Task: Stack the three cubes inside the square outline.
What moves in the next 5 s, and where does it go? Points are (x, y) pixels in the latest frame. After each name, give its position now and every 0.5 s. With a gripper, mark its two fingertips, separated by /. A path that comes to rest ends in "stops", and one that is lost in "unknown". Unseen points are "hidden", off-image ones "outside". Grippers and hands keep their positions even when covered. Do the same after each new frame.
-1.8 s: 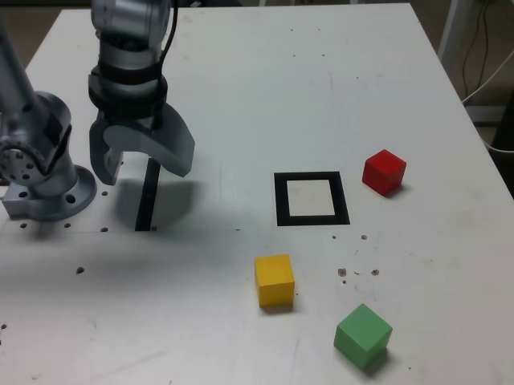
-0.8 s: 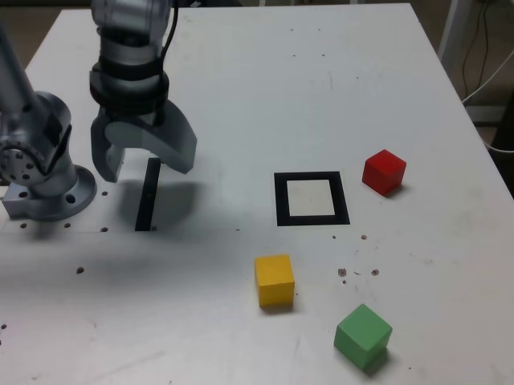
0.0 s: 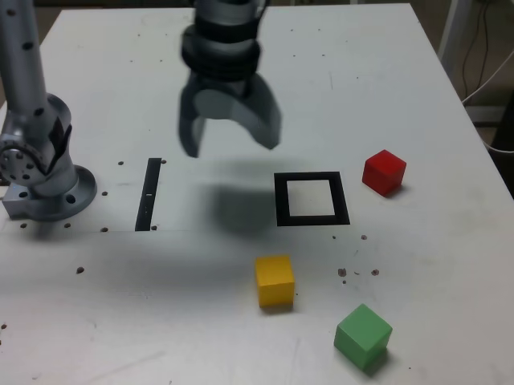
gripper: (267, 162)/(197, 146) (340, 160)/(270, 142) (394, 162)/(324, 142) (419, 158)/(352, 140) (413, 165)/(349, 137) (411, 177)/(359, 136) (419, 186)/(367, 143) (415, 210)/(367, 168) (395, 200)/(365, 175) (389, 195)/(365, 175) (390, 194)/(366, 174)

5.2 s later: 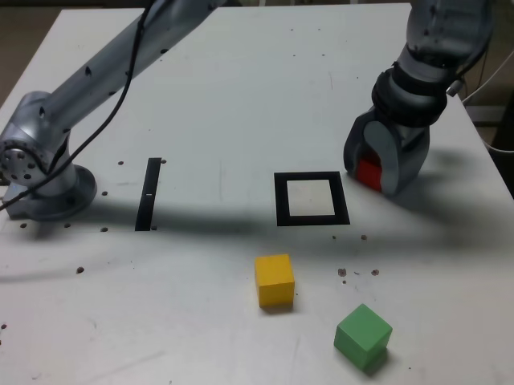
red cube: (378, 169) (353, 147) (319, 140) (307, 147) (308, 172) (309, 187) (310, 191) stops
gripper: (391, 193)/(366, 173) (372, 170)/(344, 153) (333, 158)/(301, 147) (321, 167)/(288, 161) (318, 193)/(286, 187) (327, 205)/(294, 200) (356, 210)/(290, 199) (350, 182)/(281, 175) (335, 190)/(261, 181) (318, 226)/(238, 213) (310, 275)/(225, 257)

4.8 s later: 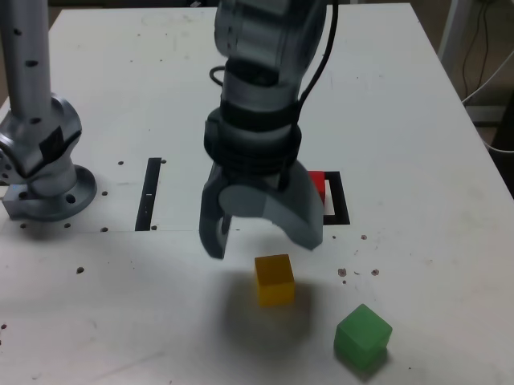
yellow cube: (275, 281) (275, 281) (275, 281) (275, 281) (275, 281) (275, 280) (275, 281) (273, 273) (271, 229) (288, 182) (301, 159)
gripper: (310, 258)/(227, 242) (309, 274)/(225, 260) (304, 272)/(222, 262) (318, 297)/(241, 283) (310, 296)/(242, 283) (284, 293)/(253, 288) (286, 293)/(255, 288) (286, 293)/(255, 288) (287, 242)/(254, 238) (303, 195)/(271, 190) (313, 171)/(284, 166)

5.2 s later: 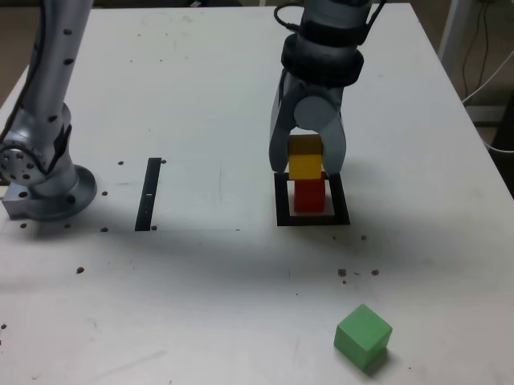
yellow cube: (305, 156) (308, 164) (311, 170) stops
gripper: (317, 174)/(288, 168) (320, 180)/(292, 174) (346, 191)/(292, 178) (356, 193)/(288, 176) (355, 155)/(282, 141) (359, 169)/(279, 153) (378, 243)/(289, 217) (395, 308)/(303, 273) (401, 337)/(310, 296) (405, 355)/(324, 290) (406, 362)/(333, 292)

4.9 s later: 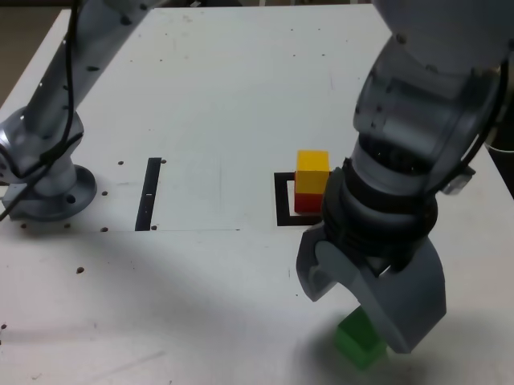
green cube: (363, 336) (363, 336) (363, 336) (363, 336) (360, 334) (357, 333) (356, 265) (335, 210) (315, 154) (308, 131) (310, 133)
gripper: (408, 359)/(333, 288) outside/(334, 316) (387, 382)/(338, 333) (374, 370)/(344, 340) (373, 370)/(343, 340) (370, 367)/(340, 338) (373, 300)/(340, 275) (358, 213)/(323, 196) (332, 166)/(298, 155) (325, 155)/(292, 147) (326, 158)/(293, 151)

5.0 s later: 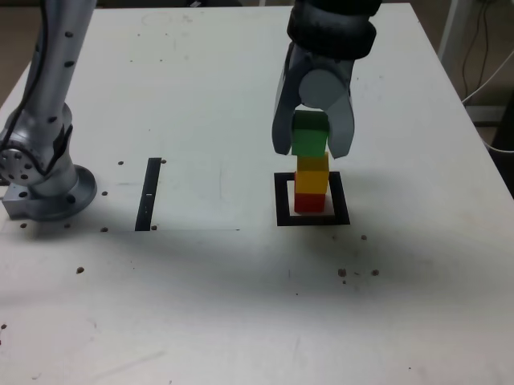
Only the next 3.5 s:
green cube: (310, 133) (311, 145) stops
gripper: (326, 158)/(293, 151) (329, 171)/(294, 162) (360, 181)/(287, 161) (360, 147)/(283, 131) (350, 133)/(272, 119) (272, 131)/(194, 114) (208, 156)/(134, 139) (193, 187)/(124, 173)

